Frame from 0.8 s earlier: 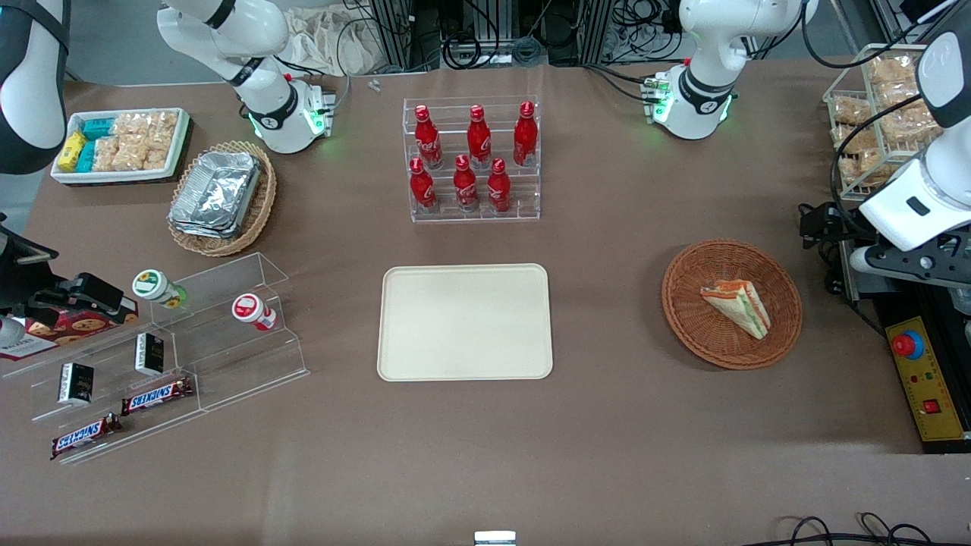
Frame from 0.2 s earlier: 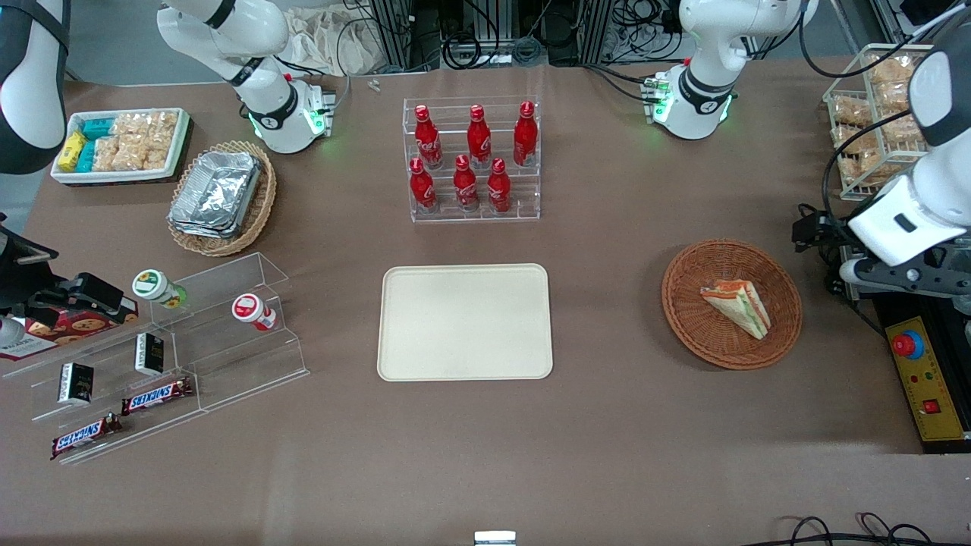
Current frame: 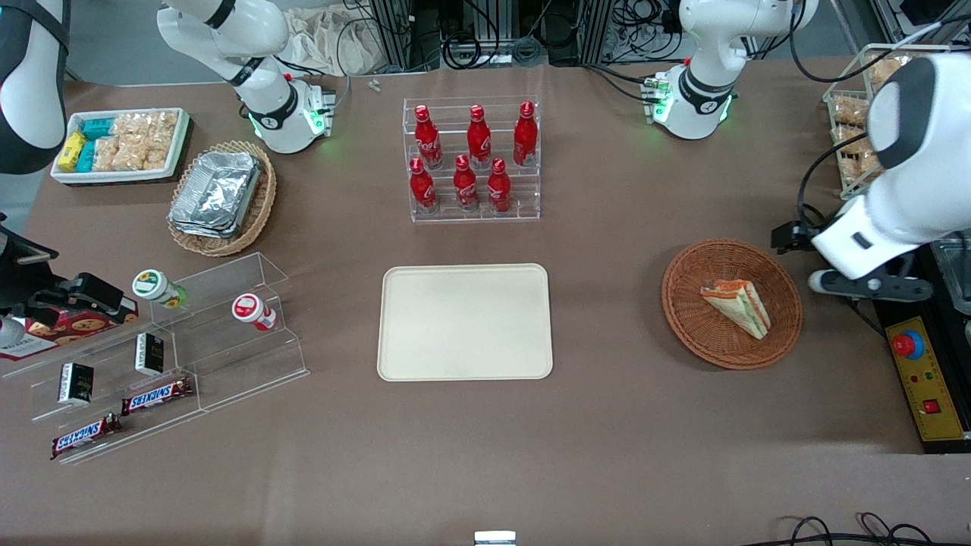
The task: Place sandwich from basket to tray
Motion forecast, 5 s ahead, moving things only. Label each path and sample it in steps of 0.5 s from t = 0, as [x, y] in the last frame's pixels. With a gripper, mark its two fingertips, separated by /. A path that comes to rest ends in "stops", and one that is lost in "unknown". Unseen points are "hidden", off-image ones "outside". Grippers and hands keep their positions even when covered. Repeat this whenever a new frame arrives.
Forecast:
triangular sandwich: [739, 306] [739, 306] [739, 306] [739, 306] [739, 306] [746, 301] [758, 292] [757, 271] [655, 256] hidden hidden
gripper: [778, 251]/[836, 255] [737, 276]/[782, 259] [741, 296]/[769, 266] [733, 308]/[754, 274] [737, 311]/[754, 280] [742, 305]/[747, 293] [758, 303]/[761, 297] [761, 263]/[769, 258] [653, 245]/[662, 244] [542, 285]/[549, 284] [522, 304]/[529, 304]

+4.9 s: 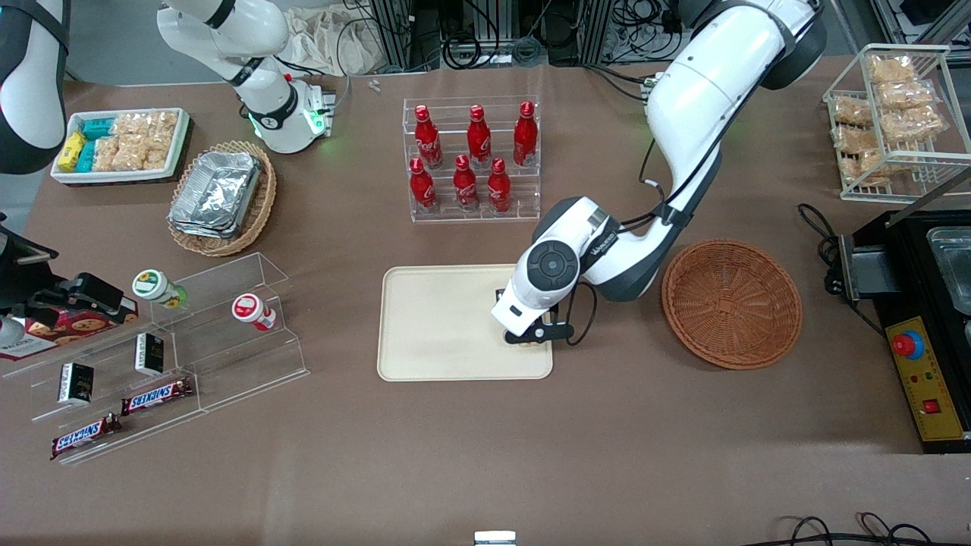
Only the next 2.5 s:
gripper: [522, 303]/[529, 302] [526, 310]/[536, 308] [514, 316]/[552, 310] [547, 318]/[592, 309] [644, 301]/[698, 295] [743, 297]/[800, 299]

